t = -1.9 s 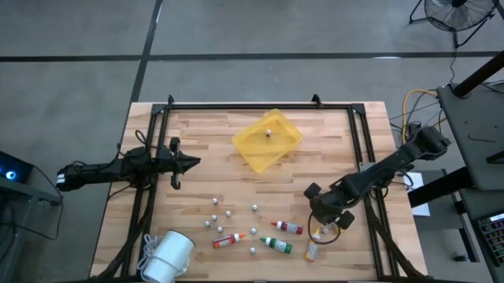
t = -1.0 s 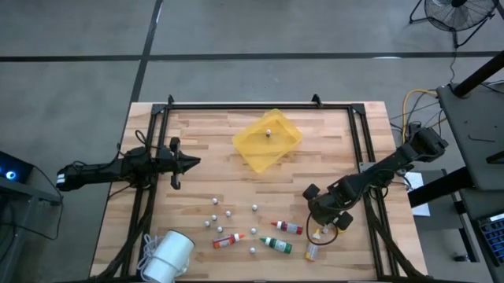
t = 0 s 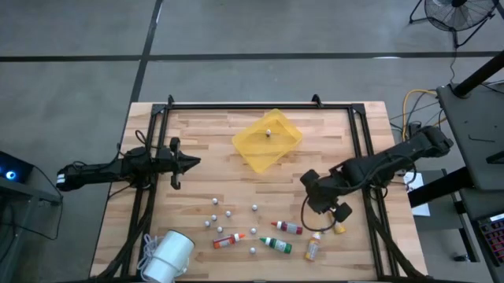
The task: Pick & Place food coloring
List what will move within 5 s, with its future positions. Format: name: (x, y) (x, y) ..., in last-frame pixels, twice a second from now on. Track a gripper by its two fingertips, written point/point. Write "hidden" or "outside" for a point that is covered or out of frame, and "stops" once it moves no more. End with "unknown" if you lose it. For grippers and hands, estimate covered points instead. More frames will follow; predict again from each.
robot's right gripper: (315, 205)/(313, 204) (308, 191)/(307, 189) (299, 165)/(298, 163) (291, 144)/(291, 142) (288, 132)/(289, 131) (281, 126)/(281, 124) (278, 131)/(279, 129) (276, 137)/(276, 135) stops

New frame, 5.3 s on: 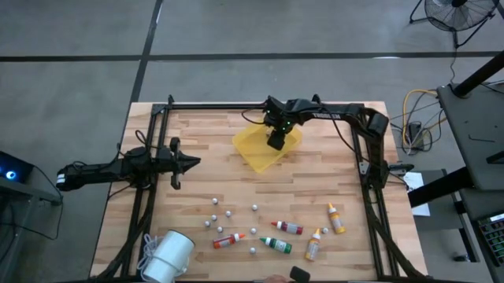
robot's right gripper: (274, 137)/(276, 132) (278, 132)/(281, 127) (284, 134)/(286, 128) (286, 151)/(288, 145) (285, 171)/(287, 164) (303, 183)/(303, 176) (326, 206)/(323, 198) (335, 224)/(329, 216) (334, 241)/(328, 233) (335, 247)/(329, 239) (334, 238)/(329, 230)

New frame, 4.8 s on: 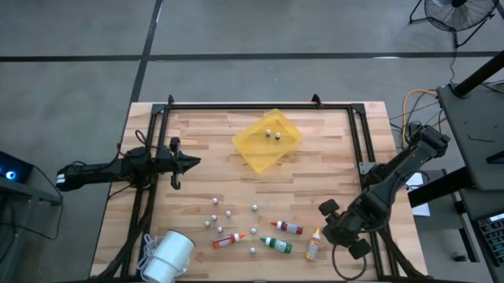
robot's right gripper: (335, 242)/(330, 234) (335, 235)/(330, 227) (333, 234)/(328, 227) (330, 234)/(326, 227) (329, 235)/(324, 228) (328, 236)/(324, 228) (327, 236)/(323, 228) (326, 234)/(324, 230) (326, 233)/(325, 231) (312, 211)/(312, 208) (298, 184)/(298, 181)

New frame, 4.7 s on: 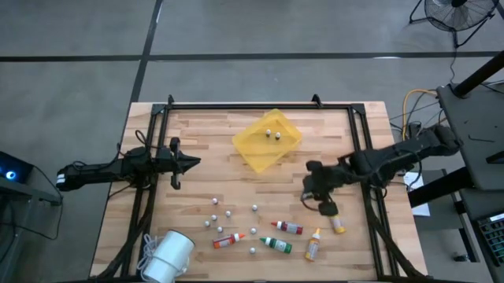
robot's right gripper: (305, 198)/(304, 196) (293, 180)/(292, 178) (272, 165)/(272, 162) (271, 148)/(272, 146) (275, 138)/(276, 136) (277, 139)/(277, 137) (271, 143)/(271, 141) (270, 143)/(270, 141) (269, 139)/(269, 137) (267, 140)/(268, 138) (272, 136)/(272, 135)

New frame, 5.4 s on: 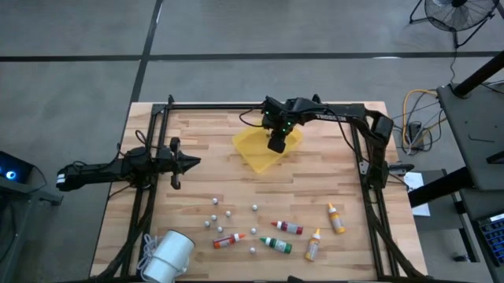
robot's right gripper: (274, 137)/(274, 136) (278, 141)/(279, 140) (281, 140)/(282, 138) (282, 139)/(283, 138) (281, 140)/(282, 138) (281, 140)/(283, 139) (280, 141)/(283, 138) (284, 137)/(287, 133) (291, 148)/(294, 143) (291, 161)/(294, 156) (285, 172)/(286, 167)

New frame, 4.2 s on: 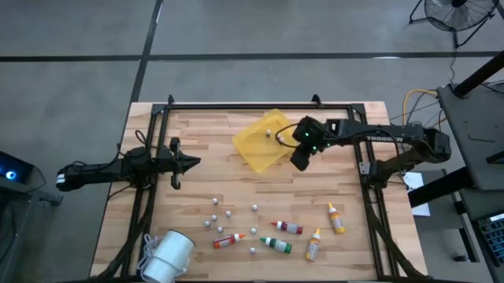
robot's right gripper: (292, 154)/(295, 150) (287, 164)/(289, 159) (283, 181)/(283, 175) (287, 196)/(285, 190) (280, 204)/(278, 198) (271, 204)/(269, 198) (271, 198)/(268, 191) (268, 190)/(266, 183) (265, 197)/(263, 190) (261, 207)/(257, 198) (257, 211)/(253, 202)

